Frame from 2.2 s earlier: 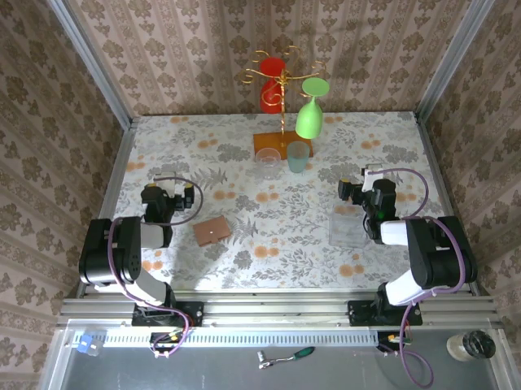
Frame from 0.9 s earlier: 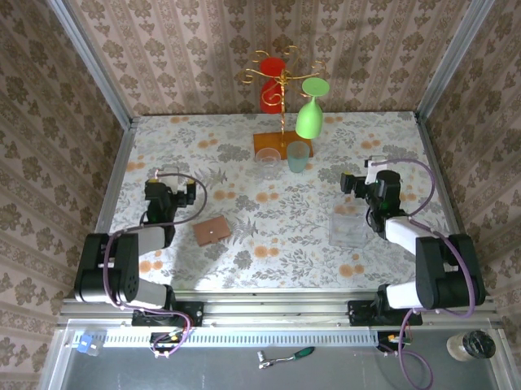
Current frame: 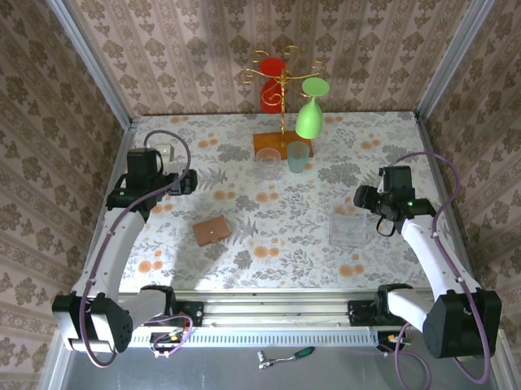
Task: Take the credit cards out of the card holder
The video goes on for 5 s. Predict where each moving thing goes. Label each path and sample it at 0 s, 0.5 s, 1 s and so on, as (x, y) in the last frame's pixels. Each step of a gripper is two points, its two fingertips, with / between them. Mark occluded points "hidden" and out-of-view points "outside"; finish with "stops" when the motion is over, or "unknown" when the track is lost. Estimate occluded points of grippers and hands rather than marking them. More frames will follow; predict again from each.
clear plastic tray: (348, 230) (348, 230) (348, 230) (343, 225) (317, 215) (286, 205) (282, 200) stops
robot's left gripper: (160, 176)/(191, 176) (153, 187)/(183, 185) (154, 187)/(184, 185) (154, 187)/(184, 185) (154, 187)/(184, 185) (155, 187)/(185, 185) (155, 188)/(185, 186) (156, 189)/(185, 187) (162, 192)/(190, 189) (196, 207)/(221, 203) (201, 227)/(227, 224)
robot's right gripper: (361, 195)/(379, 201) (363, 211)/(369, 212) (363, 212)/(367, 213) (365, 212)/(366, 213) (331, 194)/(331, 194) (301, 188)/(301, 188) (297, 182)/(297, 182) (295, 181)/(297, 181) (297, 176)/(301, 177) (296, 198)/(303, 198) (296, 209)/(311, 210)

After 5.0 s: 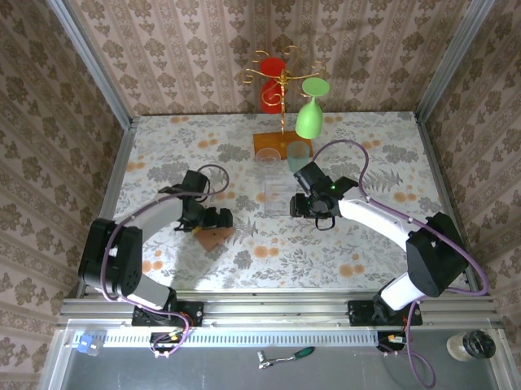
brown leather card holder: (213, 234) (220, 236) (222, 237) (221, 237) (227, 235) (247, 238) (262, 245) (267, 245) stops
robot's left gripper: (201, 227)/(228, 224) (212, 238)/(239, 240) (209, 233)/(237, 237) (206, 237)/(234, 238) (213, 236)/(236, 238) (239, 236)/(262, 237) (255, 245)/(279, 246) (258, 248)/(280, 246) (247, 241)/(268, 237) (231, 239)/(246, 233) (229, 239)/(242, 234)
robot's right gripper: (296, 210)/(311, 210) (292, 212)/(308, 213) (291, 213)/(307, 213) (291, 213)/(307, 214) (291, 214)/(307, 214) (291, 214)/(307, 214) (291, 214)/(307, 214) (291, 213)/(307, 213) (288, 220)/(303, 220) (271, 241)/(284, 240) (268, 244)/(277, 244)

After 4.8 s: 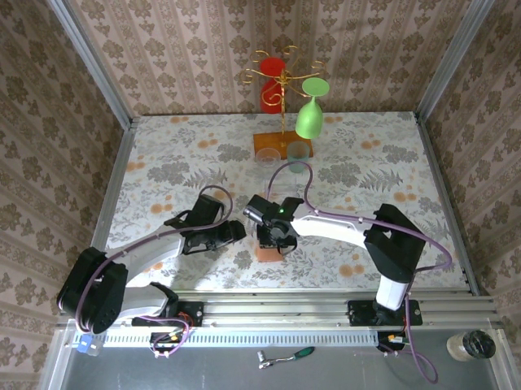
robot's left gripper: (230, 240)/(243, 234) (231, 239)/(243, 233) (232, 239)/(244, 234) (244, 238)/(254, 234) (257, 242)/(263, 240) (255, 244)/(261, 241) (255, 244)/(262, 241) (256, 241)/(263, 237) (251, 236)/(258, 233) (247, 233)/(254, 229) (236, 230)/(243, 226)
robot's right gripper: (267, 243)/(275, 242) (270, 244)/(279, 244) (269, 245)/(278, 245) (272, 245)/(276, 245) (275, 244)/(275, 244) (279, 242)/(280, 242) (286, 241)/(292, 241) (286, 242)/(292, 243) (282, 243)/(286, 243) (283, 242)/(284, 243) (286, 236)/(287, 236)

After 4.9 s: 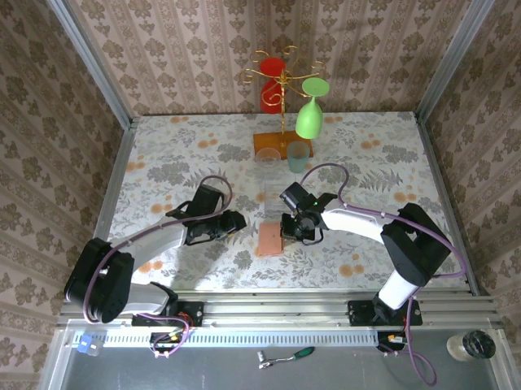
robot's left gripper: (237, 229)/(245, 225) (235, 232)/(241, 228) (232, 230)/(239, 227) (238, 236)/(244, 234) (249, 239)/(252, 238) (248, 235)/(249, 234) (245, 238)/(246, 238) (248, 242)/(249, 242) stops
robot's right gripper: (285, 236)/(286, 236) (283, 231)/(284, 232) (272, 226)/(273, 226) (286, 229)/(288, 229) (305, 236)/(307, 236) (302, 239)/(303, 239) (297, 241)/(299, 241) (297, 241)/(299, 242) (304, 242)/(307, 242) stops

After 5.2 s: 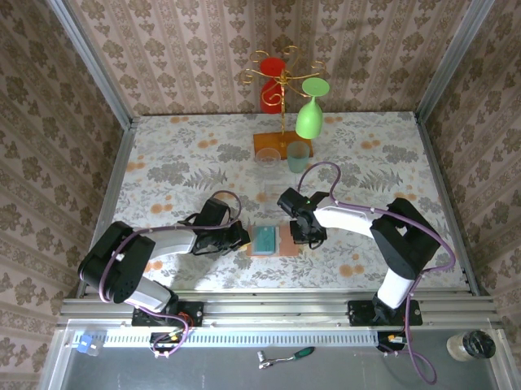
robot's left gripper: (249, 241)/(249, 241) (249, 242)/(249, 242) (246, 241)/(247, 241) (249, 235)/(250, 234) (254, 237)/(255, 237) stops
robot's right gripper: (305, 239)/(308, 239) (312, 241)/(322, 240) (311, 238)/(322, 237) (299, 231)/(309, 232) (280, 228)/(290, 229) (278, 235)/(290, 236) (283, 241)/(296, 242) (273, 234)/(286, 236) (266, 234)/(274, 236) stops

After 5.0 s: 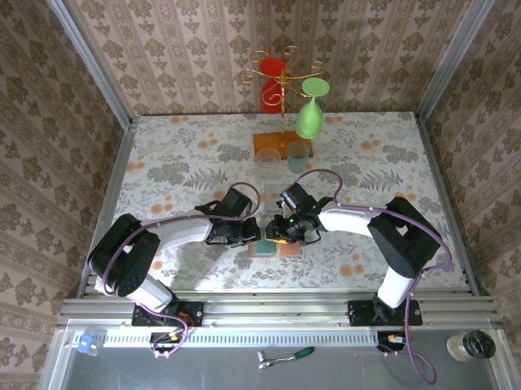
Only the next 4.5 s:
teal credit card: (265, 241) (268, 241) (269, 240) (265, 240) (265, 241) (265, 241) (264, 241) (265, 241) (273, 242) (280, 242)
robot's right gripper: (268, 238)/(275, 239) (271, 239)/(278, 240) (272, 237)/(279, 238) (271, 236)/(280, 238) (272, 238)/(280, 240) (270, 238)/(276, 240) (272, 239)/(274, 240) (273, 239)/(273, 239) (282, 238)/(282, 238) (286, 237)/(286, 237)

